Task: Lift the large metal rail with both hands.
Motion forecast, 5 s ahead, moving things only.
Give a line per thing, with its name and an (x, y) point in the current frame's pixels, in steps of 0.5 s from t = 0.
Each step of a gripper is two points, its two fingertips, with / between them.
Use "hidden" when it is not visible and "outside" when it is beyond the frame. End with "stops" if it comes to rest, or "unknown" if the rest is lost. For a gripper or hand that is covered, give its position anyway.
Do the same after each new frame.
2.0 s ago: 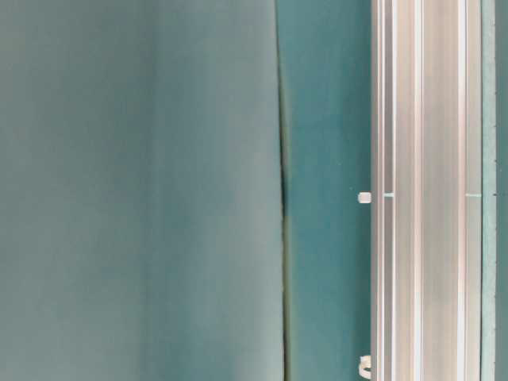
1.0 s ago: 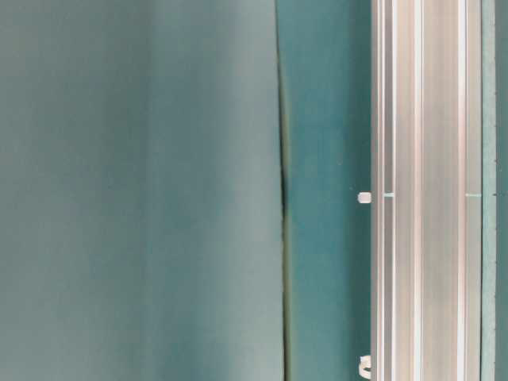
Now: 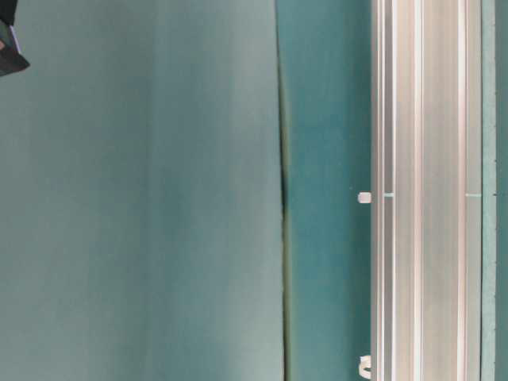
large metal rail: (426, 194) (426, 194) (426, 194) (426, 194) (426, 194) (426, 194) (423, 194) (420, 194) (376, 197) (258, 203) (141, 209)

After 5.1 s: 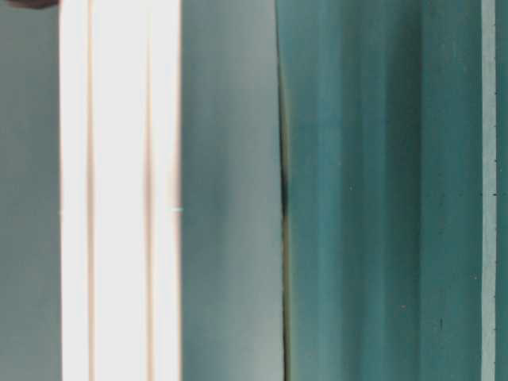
large metal rail: (121, 210) (0, 209) hidden hidden hidden hidden (76, 189) (203, 195) (313, 210) (370, 209) (404, 208)
right gripper: outside outside outside outside outside outside outside (248, 0)/(256, 0) (325, 18)/(338, 1) (386, 21)/(404, 2) (417, 21)/(439, 2)

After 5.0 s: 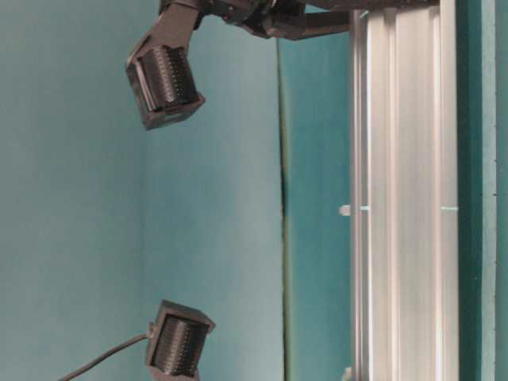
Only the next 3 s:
large metal rail: (404, 208) (417, 201) (424, 194) stops
right gripper: (418, 21)/(439, 2) (430, 14)/(453, 0) (437, 7)/(460, 0) stops

